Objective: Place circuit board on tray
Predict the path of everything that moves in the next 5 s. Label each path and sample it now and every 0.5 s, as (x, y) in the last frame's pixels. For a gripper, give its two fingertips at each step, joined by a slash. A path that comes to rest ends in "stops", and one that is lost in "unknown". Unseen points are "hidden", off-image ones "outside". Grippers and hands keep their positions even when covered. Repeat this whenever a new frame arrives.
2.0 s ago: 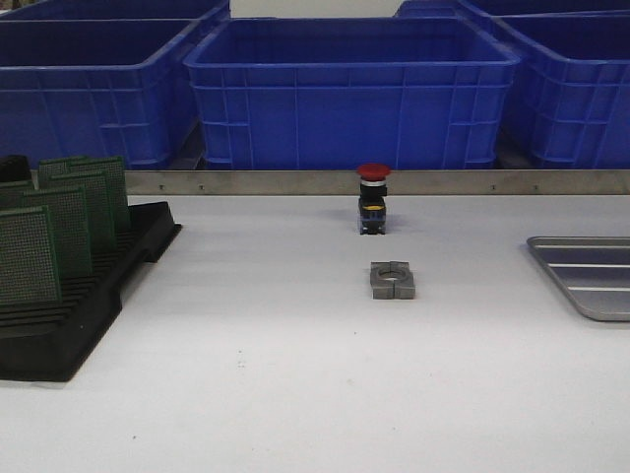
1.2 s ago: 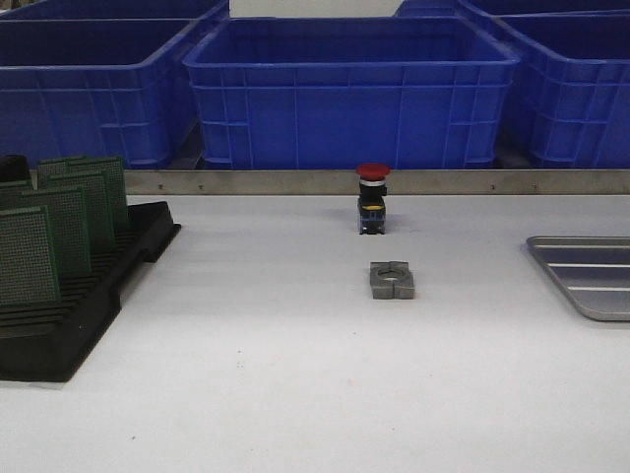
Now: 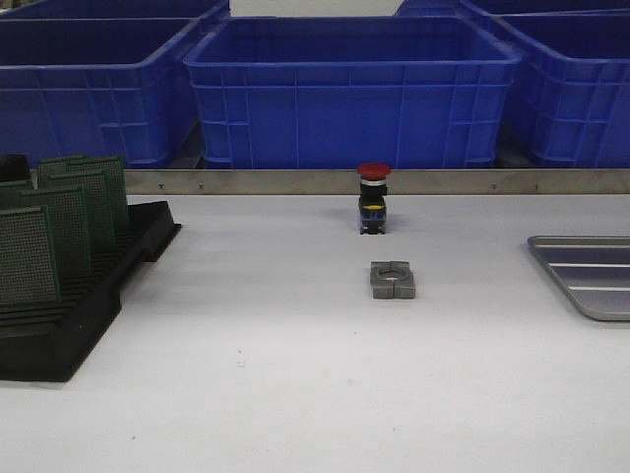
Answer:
green perforated circuit board: (23, 256) (23, 256) (23, 256) (15, 258) (141, 176) (267, 94) (399, 67) (436, 69) stops
robot's left gripper: outside (16, 156)/outside (39, 227)/(21, 254) (32, 258)/(24, 268) (45, 205)/(45, 206) (239, 55)/(239, 55) (426, 48)/(427, 47) (442, 48)/(443, 48) stops
robot's right gripper: outside outside outside outside outside outside outside outside outside outside (467, 15)/(506, 20)

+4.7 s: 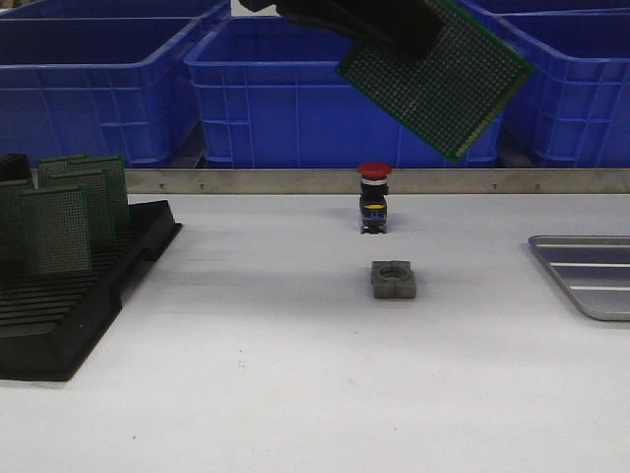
green perforated circuit board: (436, 69) (432, 70) (427, 71) (441, 75) (509, 140) (611, 244) (599, 270) (593, 277) stops
robot's left gripper: (442, 48)/(443, 48) (442, 48)/(443, 48) (442, 49)/(442, 49) (435, 53)/(448, 45) (366, 103)/(368, 128) (342, 118)/(341, 149) (342, 118)/(341, 150) (256, 147)/(242, 188) (72, 145)/(62, 179) (59, 169)/(53, 198) (73, 219)/(69, 237)
robot's right gripper: outside (445, 74)/(477, 67) (447, 114)/(454, 111) (450, 120)/(450, 120) (542, 162)/(544, 162) outside (603, 253)/outside outside outside stops

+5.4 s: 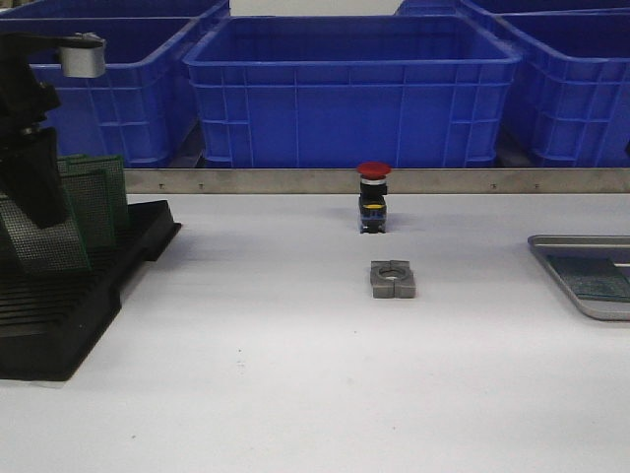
green perforated circuit board: (44, 232) (119, 127) (241, 75) (344, 96) (363, 95) (393, 121) (432, 166) (529, 199) (577, 227) (598, 245) (593, 267)
robot's left gripper: (64, 232)/(63, 234) (128, 124)/(128, 125) (248, 60)/(248, 60) (354, 75)/(354, 74) (382, 74)/(382, 74) (383, 73)/(384, 72) (332, 112)/(337, 124) (321, 117)/(325, 132) (321, 117)/(324, 132) (321, 117)/(324, 132) (283, 121)/(297, 124)
robot's right gripper: outside (616, 102)/outside (436, 42)/(459, 53) (416, 64)/(425, 54) (381, 117)/(388, 119) (383, 121)/(383, 121) (423, 172)/(423, 172) (544, 217)/(545, 217) (605, 258)/(606, 258) (615, 254)/outside (622, 173)/outside

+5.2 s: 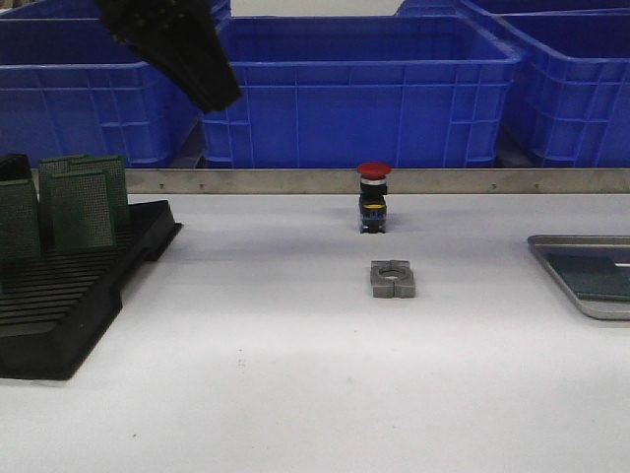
robot's left gripper: (229, 110)/(238, 109) outside outside outside outside outside outside outside stops

